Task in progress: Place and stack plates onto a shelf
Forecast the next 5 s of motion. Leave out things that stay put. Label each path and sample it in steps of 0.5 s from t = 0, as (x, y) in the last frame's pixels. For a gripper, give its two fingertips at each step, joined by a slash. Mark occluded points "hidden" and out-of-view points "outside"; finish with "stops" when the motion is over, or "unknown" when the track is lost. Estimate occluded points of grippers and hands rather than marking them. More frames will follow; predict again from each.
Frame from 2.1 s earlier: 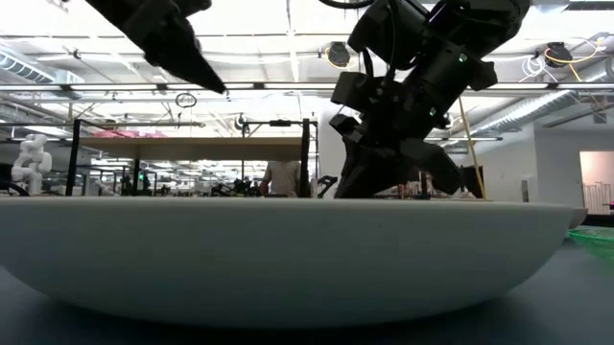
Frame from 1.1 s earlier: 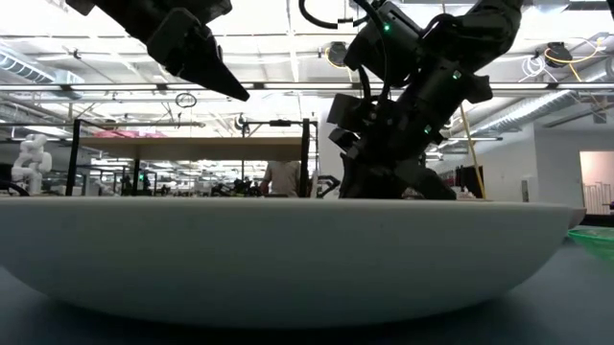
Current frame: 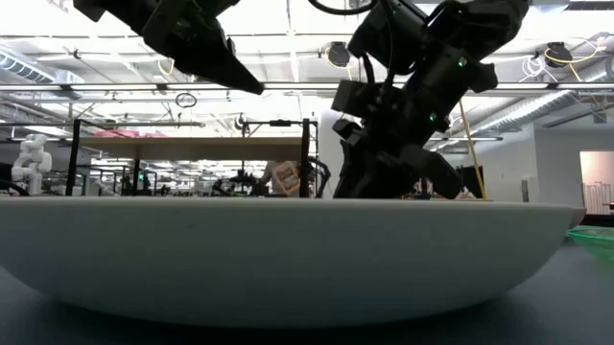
robot's left gripper: (263, 90)/(261, 89) (263, 90)/(260, 89) (263, 90)/(261, 89) (262, 90)/(260, 88) (283, 55)/(270, 52) (291, 92)/(279, 99) (286, 105)/(272, 110) (279, 114)/(272, 117) stops
robot's right gripper: (350, 214)/(341, 205) (352, 233)/(345, 226) (348, 230)/(348, 230) (337, 167)/(337, 167) (335, 129)/(335, 129) (336, 124)/(336, 124) stops

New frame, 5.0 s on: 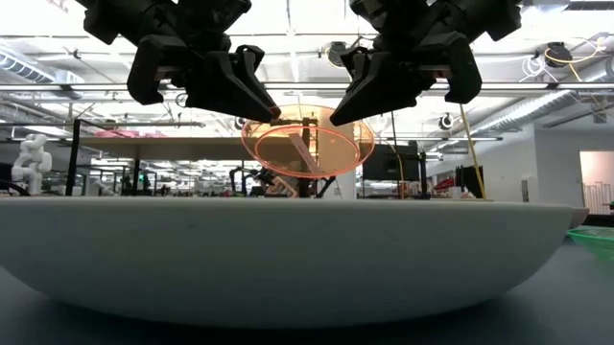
translucent orange plate: (308, 141) (308, 141) (305, 138) (300, 134) (295, 129) (277, 80) (250, 54) (223, 63) (197, 73) (166, 102) (152, 114)
robot's left gripper: (278, 114)/(271, 118) (279, 115)/(272, 118) (275, 117)/(274, 117) (275, 116)/(274, 116) (271, 121)/(270, 121) (244, 49)/(243, 49) (219, 2)/(218, 2) (221, 34)/(221, 34) (209, 58)/(209, 58) (184, 88)/(184, 88) (172, 100)/(173, 101)
robot's right gripper: (339, 121)/(339, 121) (339, 121)/(339, 121) (339, 121)/(339, 121) (339, 119)/(335, 118) (335, 104)/(325, 103) (390, 10)/(380, 17) (409, 24)/(400, 28) stops

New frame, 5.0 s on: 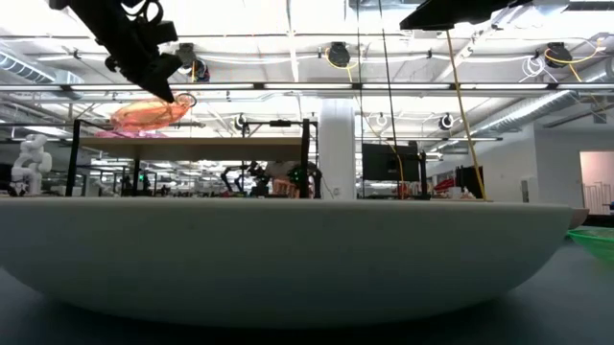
translucent orange plate: (152, 114) (157, 128) (178, 128) (178, 123) (152, 127) (155, 127) (151, 129) (148, 132) (145, 136) stops
robot's left gripper: (172, 100)/(173, 101) (181, 121)/(181, 121) (199, 118)/(199, 118) (196, 109)/(196, 109) (172, 119)/(172, 119) (176, 119)/(176, 120) (171, 122)/(171, 122) (169, 122)/(171, 124) (170, 122)/(173, 124) (195, 105)/(198, 105) (206, 87)/(207, 86)
robot's right gripper: (408, 21)/(399, 24) (408, 20)/(399, 24) (408, 20)/(399, 24) (408, 21)/(399, 24) (408, 21)/(399, 24) (408, 20)/(399, 24) (408, 20)/(399, 24) (408, 20)/(399, 24) (408, 20)/(399, 24) (407, 20)/(399, 25) (418, 76)/(412, 81)

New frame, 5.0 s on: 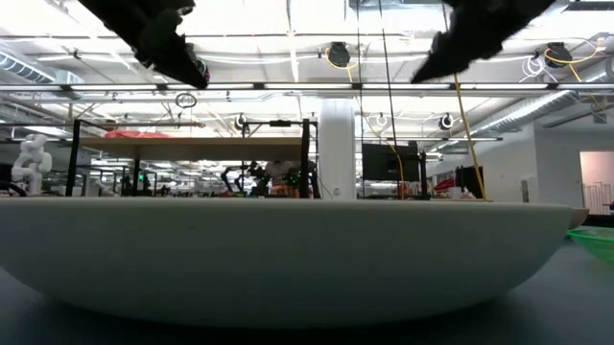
dusty pink plate: (508, 219) (508, 219) (508, 219) (505, 219) (482, 198) (438, 146) (392, 98) (346, 50) (300, 2) (264, 13) (247, 53)
robot's left gripper: (206, 87)/(207, 86) (206, 82)/(206, 80) (206, 82)/(206, 79) (206, 82)/(206, 79) (199, 90)/(198, 88) (197, 91)/(197, 89) (197, 79)/(196, 76) (169, 34)/(168, 30) (167, 29)/(166, 24) stops
robot's right gripper: (418, 76)/(412, 81) (484, 141)/(473, 147) (522, 191)/(507, 191) (529, 219)/(525, 218) (517, 200)/(516, 200) (470, 126)/(470, 126) (405, 57)/(405, 57) (347, 30)/(347, 30) outside outside (241, 45)/(241, 45)

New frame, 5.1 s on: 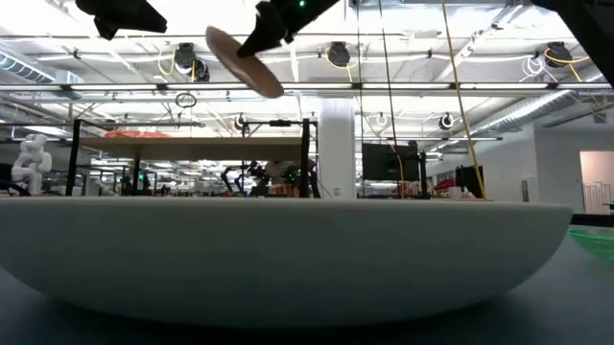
dusty pink plate: (245, 62) (245, 109) (251, 120) (256, 127) (256, 132) (253, 131) stops
robot's right gripper: (241, 56)/(241, 56) (243, 104)/(243, 104) (254, 119)/(254, 119) (257, 132)/(257, 132) (256, 135)/(256, 135) (251, 132)/(251, 132) (251, 132)/(251, 132) (249, 132)/(250, 129) (251, 104)/(253, 101) (294, 47)/(295, 49) (356, 58)/(354, 62)

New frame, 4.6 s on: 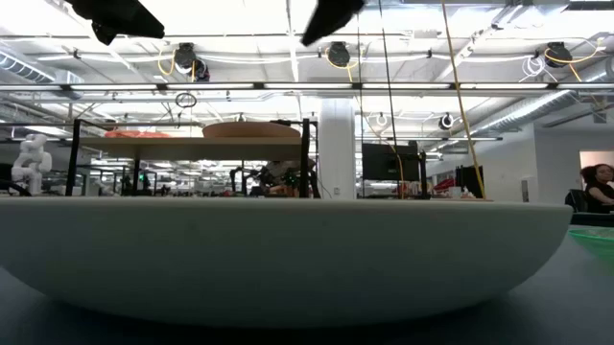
pale blue plate: (269, 257) (269, 257) (269, 257) (269, 257) (269, 257) (269, 257) (270, 257) (278, 255) (304, 239) (328, 165) (328, 99)
robot's left gripper: (165, 35)/(164, 30) (169, 38)/(168, 33) (178, 40)/(178, 35) (184, 55)/(184, 51) (181, 57)/(180, 53) (173, 51)/(170, 45) (177, 69)/(175, 65) (178, 69)/(175, 64) (178, 69)/(175, 64) (178, 69)/(175, 64) (173, 64)/(170, 59)
robot's right gripper: (306, 45)/(306, 48) (367, 60)/(364, 65) (415, 56)/(401, 65) (453, 41)/(429, 53) (482, 66)/(448, 81) (557, 93)/(497, 105) (589, 173)/(508, 174) (541, 222)/(498, 214) (502, 221)/(499, 220) (471, 156)/(471, 156) (417, 78)/(417, 78)

